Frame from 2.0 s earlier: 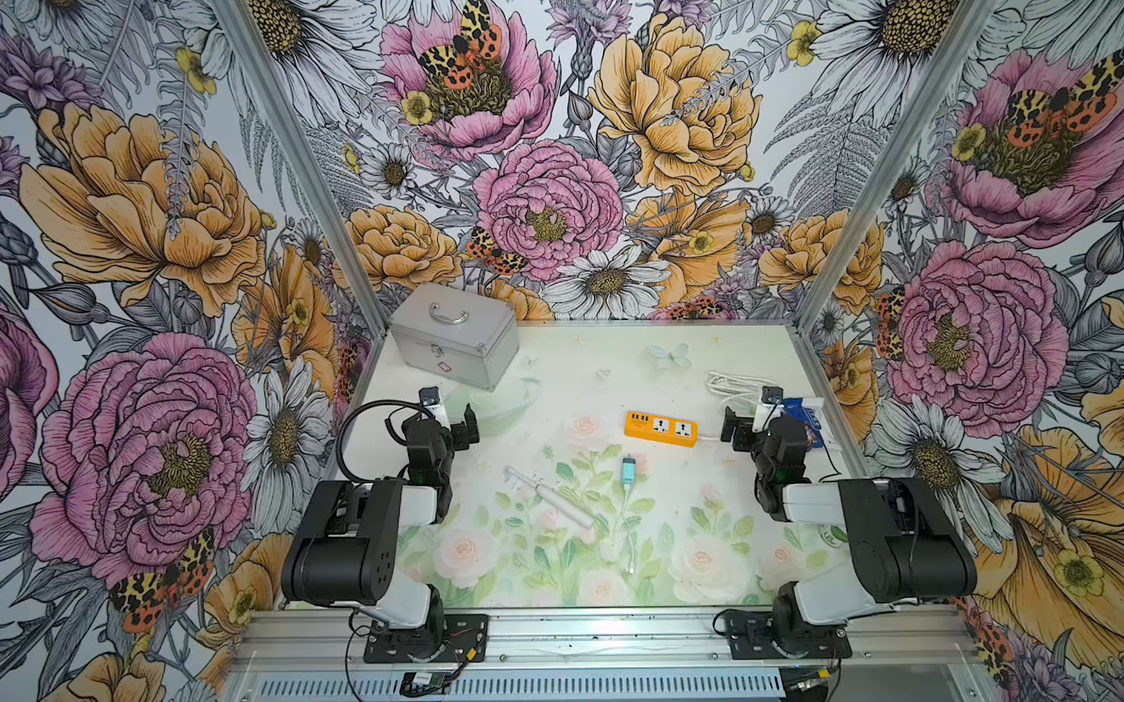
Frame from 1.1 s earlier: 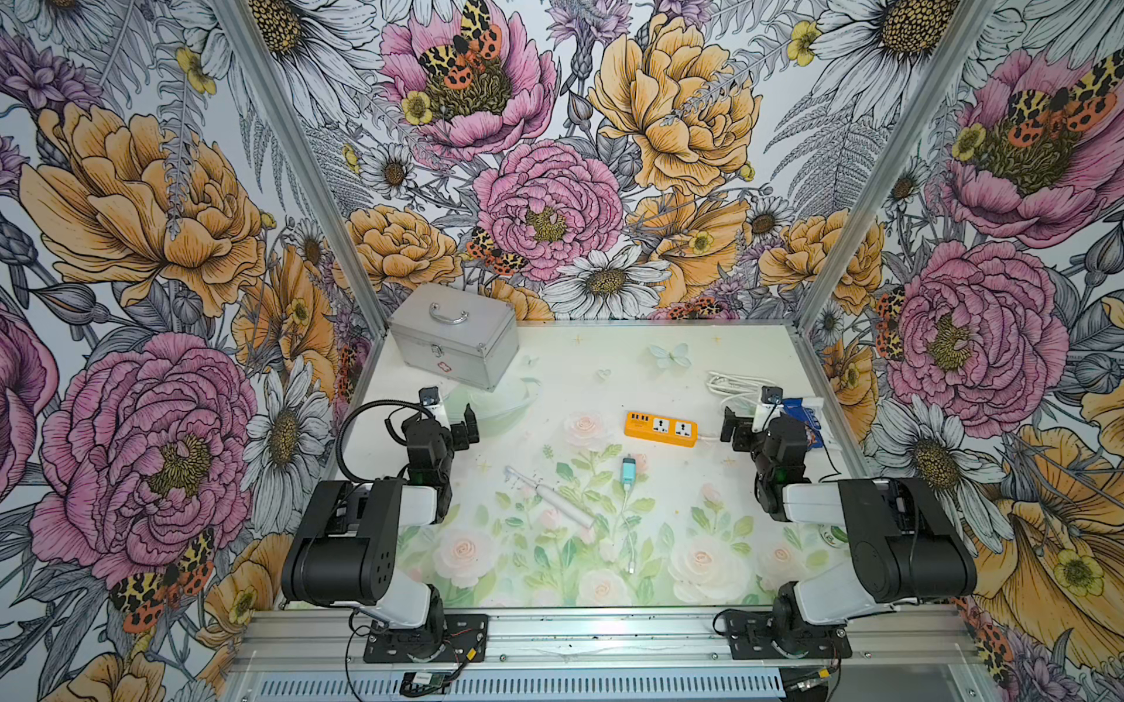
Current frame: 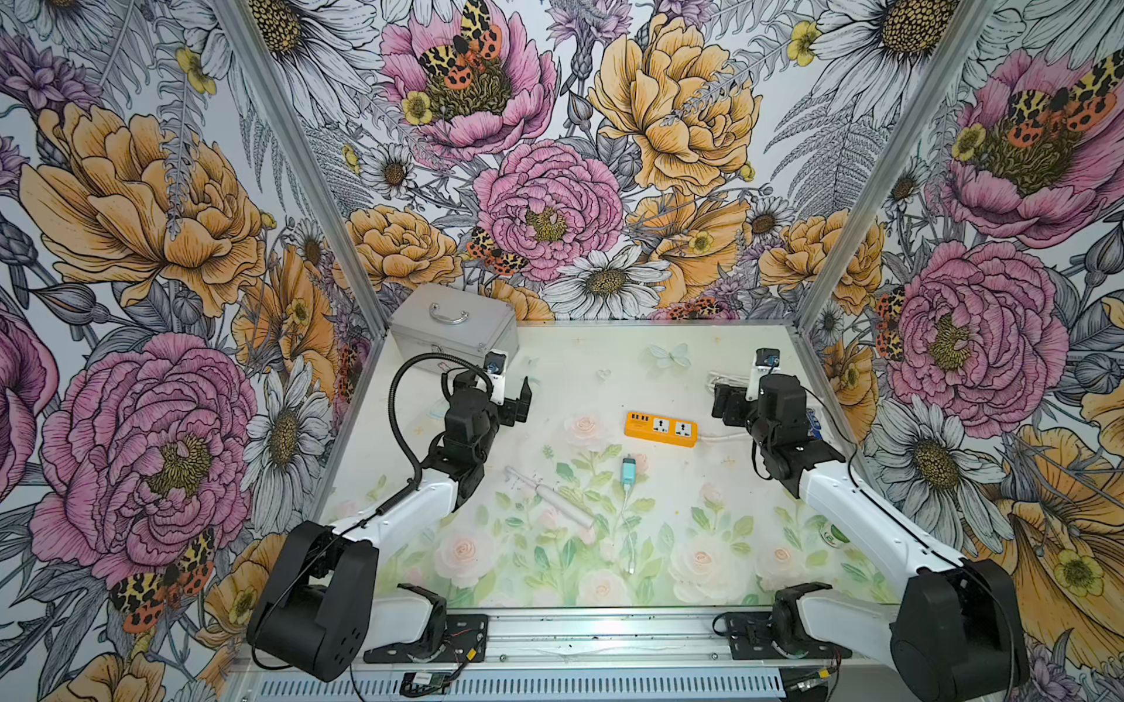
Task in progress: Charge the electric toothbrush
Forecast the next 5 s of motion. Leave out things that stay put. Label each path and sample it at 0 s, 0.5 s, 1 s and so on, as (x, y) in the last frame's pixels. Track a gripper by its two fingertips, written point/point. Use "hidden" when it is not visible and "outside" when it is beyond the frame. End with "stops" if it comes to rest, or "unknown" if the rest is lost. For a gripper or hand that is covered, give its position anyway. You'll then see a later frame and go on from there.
robot's left gripper: (478, 369)/(524, 380) (552, 400)/(594, 419) (585, 432)/(619, 456) (602, 438)/(632, 466) (608, 453)/(633, 476) (610, 448)/(634, 473) (605, 446)/(626, 469) (595, 455)/(615, 478) (616, 468)/(636, 492) (585, 438)/(617, 468) (551, 411)/(593, 437)
robot's right gripper: (717, 386)/(759, 390) (681, 412)/(719, 415) (676, 418)/(713, 422) (679, 428)/(716, 433) (681, 433)/(719, 439) (681, 434)/(719, 440) (682, 437)/(719, 443) (681, 441)/(718, 446) (680, 442)/(716, 446) (657, 466)/(685, 463) (634, 489)/(659, 481)

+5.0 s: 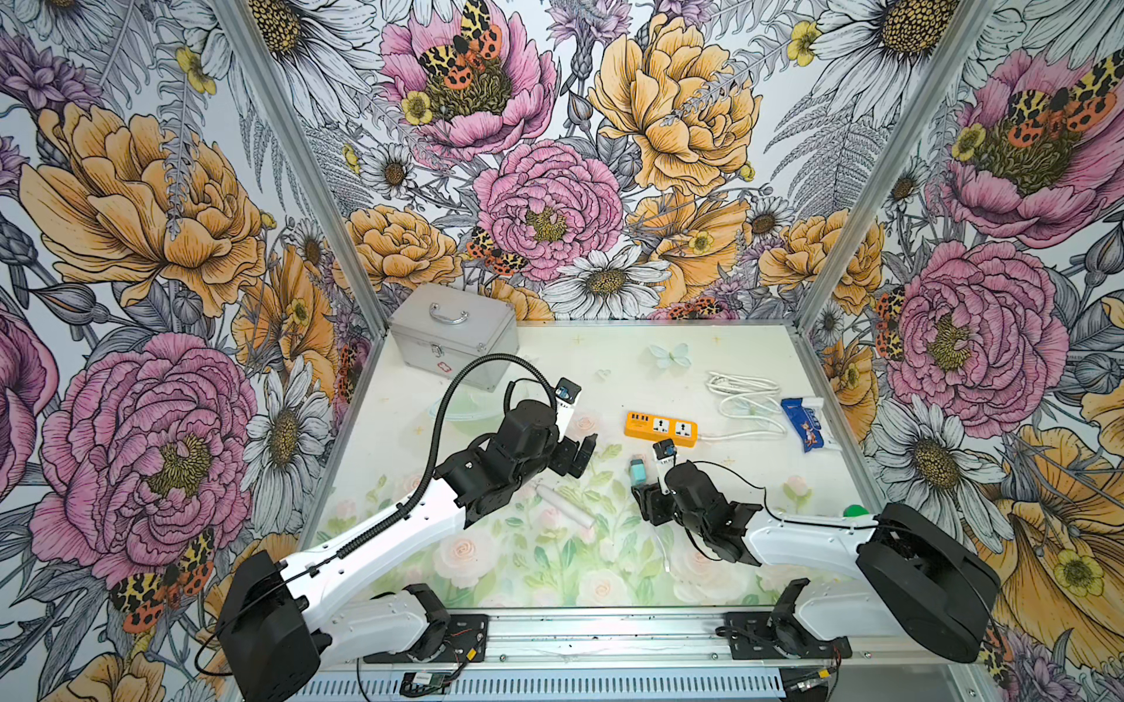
teal charger plug: (638, 472) (638, 472) (636, 469) (651, 428) (652, 448) (641, 458) (639, 460) (639, 455) (637, 457) (634, 455) (635, 442)
robot's left gripper: (551, 411)/(593, 437) (544, 410)/(588, 434) (540, 410)/(584, 433) (544, 409)/(587, 431) (552, 403)/(593, 431) (602, 429)/(617, 477) (624, 436)/(628, 475) (633, 443)/(635, 472) stops
robot's right gripper: (634, 489)/(659, 481) (633, 485)/(656, 478) (634, 475)/(644, 471) (643, 438)/(652, 430) (658, 453)/(664, 444) (648, 464)/(652, 454) (643, 466)/(646, 455) stops

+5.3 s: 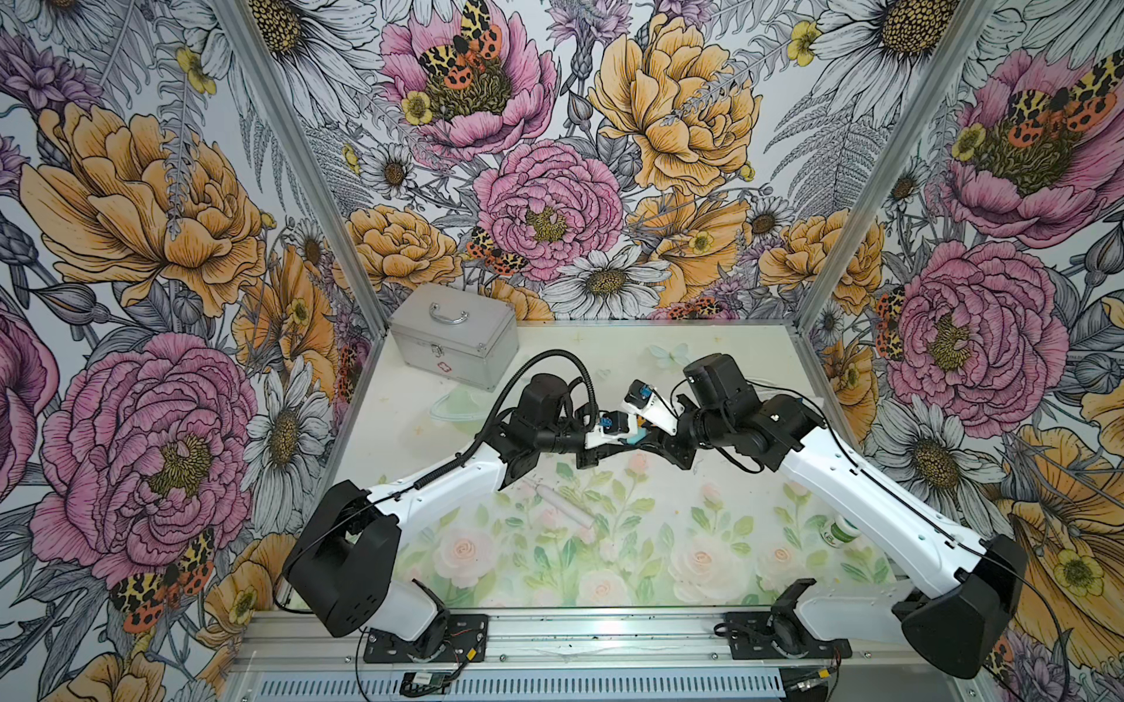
teal charger plug: (636, 433) (618, 422) (621, 418) (627, 416) (632, 412) (636, 405) (643, 398) hidden hidden hidden hidden
robot's left gripper: (633, 429)/(634, 446) (612, 421)/(616, 433) (615, 411)/(621, 424) (624, 409)/(630, 422) (627, 406)/(633, 419) (625, 405)/(632, 418) (618, 395)/(637, 440) (589, 380)/(621, 416) (567, 375)/(607, 397) stops
robot's right gripper: (640, 442)/(646, 428) (660, 403)/(680, 388) (643, 421)/(668, 423) (631, 408)/(653, 413) (623, 408)/(644, 413) (622, 404)/(633, 407) (628, 397)/(641, 401) (664, 401)/(682, 403) (667, 416)/(685, 418) (658, 418)/(675, 421) (656, 415)/(674, 418)

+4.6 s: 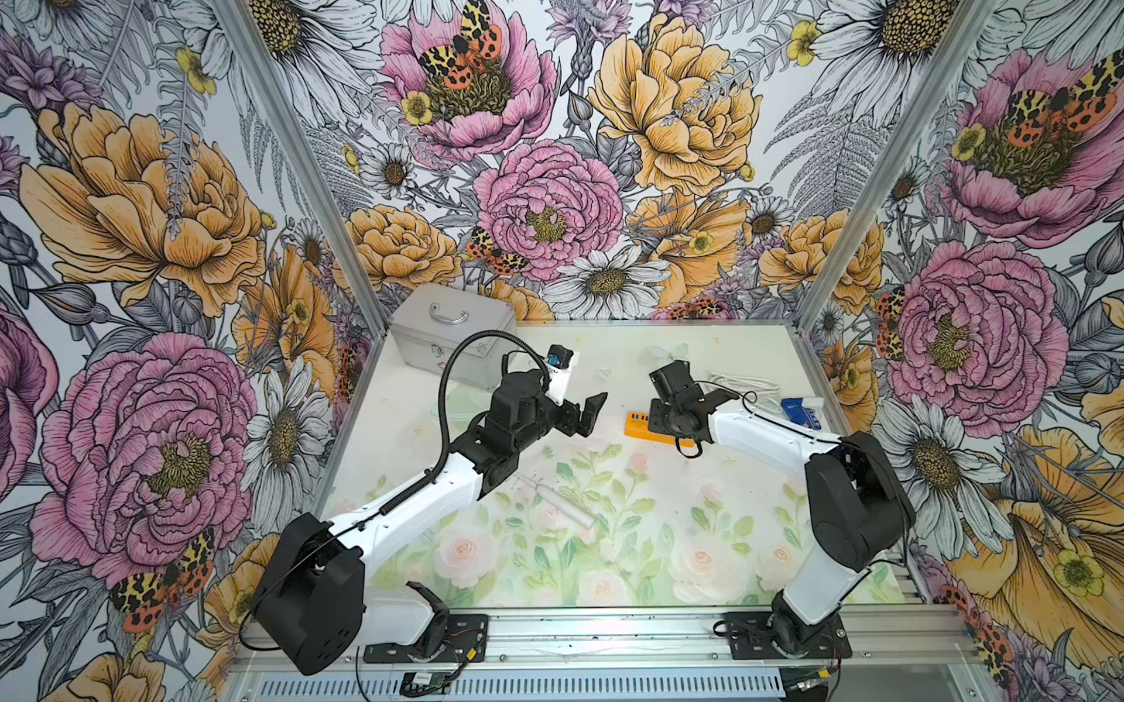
robot's left gripper: (564, 374)/(604, 395) (561, 373)/(602, 393) (560, 371)/(600, 392) (559, 371)/(600, 391) (554, 374)/(594, 394) (549, 372)/(590, 390) (545, 366)/(587, 380) (576, 401)/(607, 437) (581, 421)/(603, 462) (575, 442)/(589, 486) (588, 427)/(606, 469)
robot's right gripper: (657, 417)/(675, 420) (656, 415)/(674, 418) (658, 415)/(675, 418) (659, 417)/(676, 421) (653, 422)/(670, 424) (632, 432)/(675, 433) (661, 421)/(706, 424) (709, 429)/(750, 437) (715, 430)/(737, 436) (715, 426)/(740, 434) (702, 424)/(724, 429)

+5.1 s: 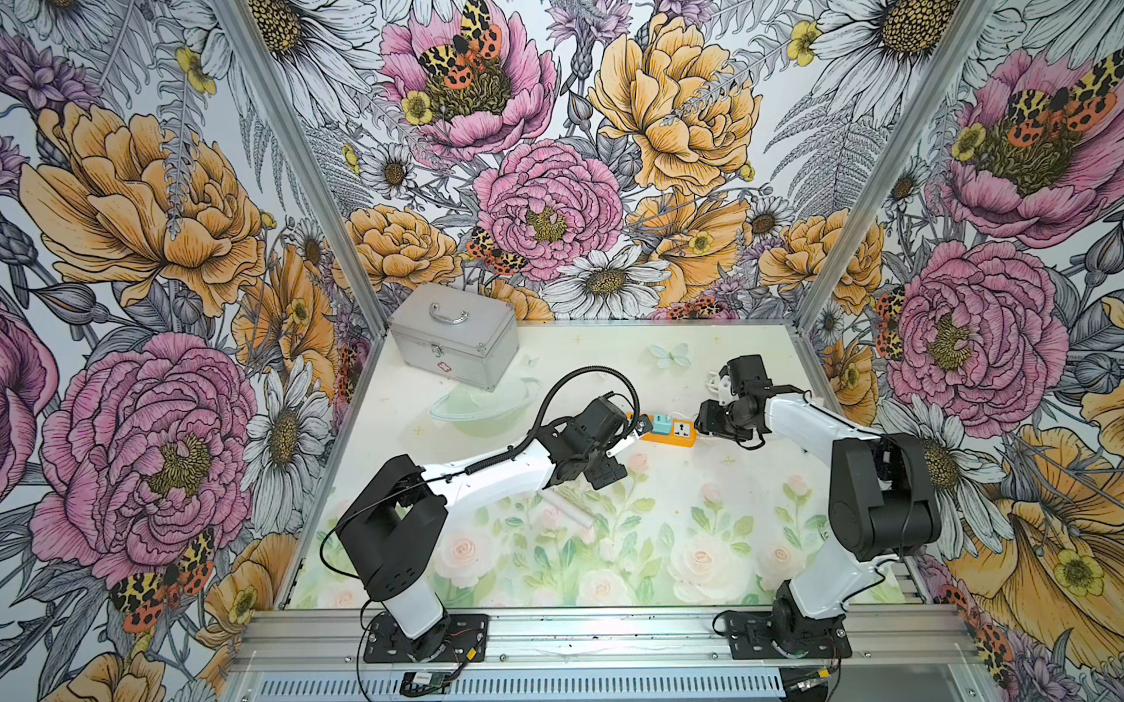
robot's left gripper: (596, 424)/(615, 465) (601, 411)/(628, 450) (601, 409)/(628, 447) (601, 407)/(629, 445) (602, 404)/(630, 441) (601, 402)/(630, 440) (600, 401)/(629, 438) (600, 402)/(629, 439) (600, 399)/(631, 436) (599, 410)/(628, 446) (618, 409)/(643, 447)
robot's right gripper: (696, 425)/(717, 430) (691, 419)/(708, 422) (702, 419)/(722, 423) (700, 430)/(720, 431) (691, 422)/(710, 422) (698, 425)/(717, 428) (698, 401)/(716, 409) (689, 405)/(706, 412) (689, 413)/(699, 418) stops

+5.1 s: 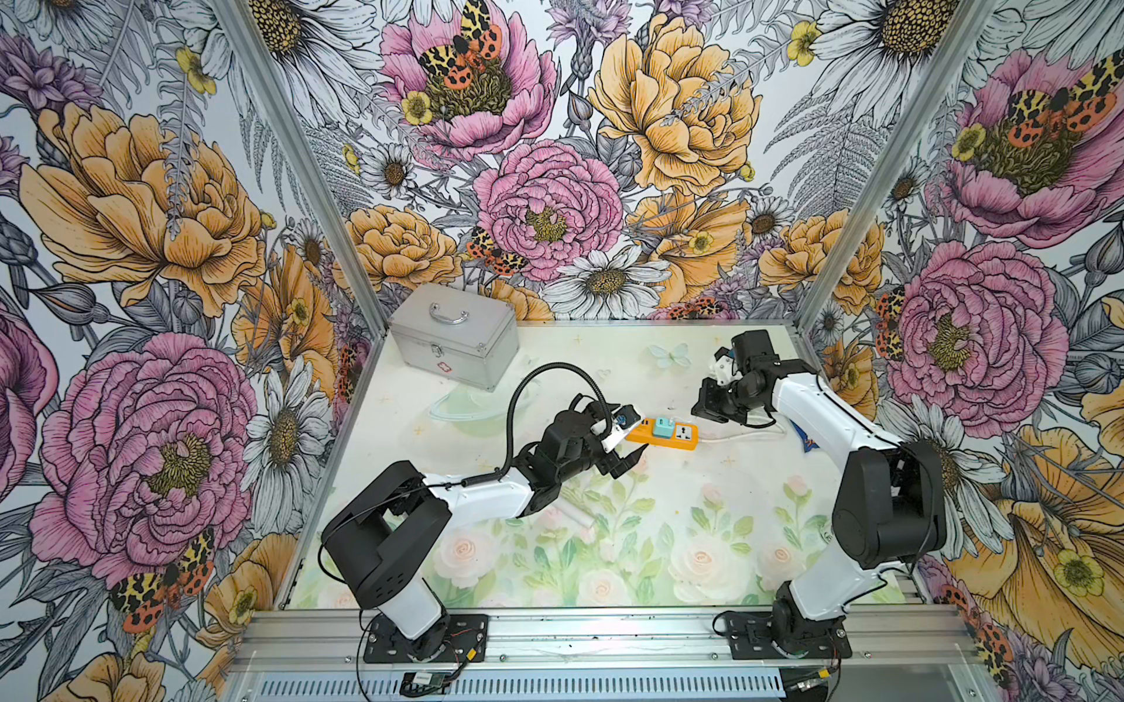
robot's left gripper: (619, 407)/(645, 444) (621, 393)/(633, 408) (619, 388)/(632, 407) (629, 396)/(638, 412) (636, 404)/(637, 405) (638, 402)/(639, 404) stops
robot's right gripper: (693, 412)/(694, 412) (667, 397)/(668, 397) (661, 399)/(661, 399) (660, 399)/(661, 399) (660, 399)/(661, 399) (663, 389)/(677, 389) (673, 395)/(686, 398) (658, 403)/(669, 408) (651, 394)/(660, 399) (647, 394)/(652, 397) (646, 394)/(647, 395)

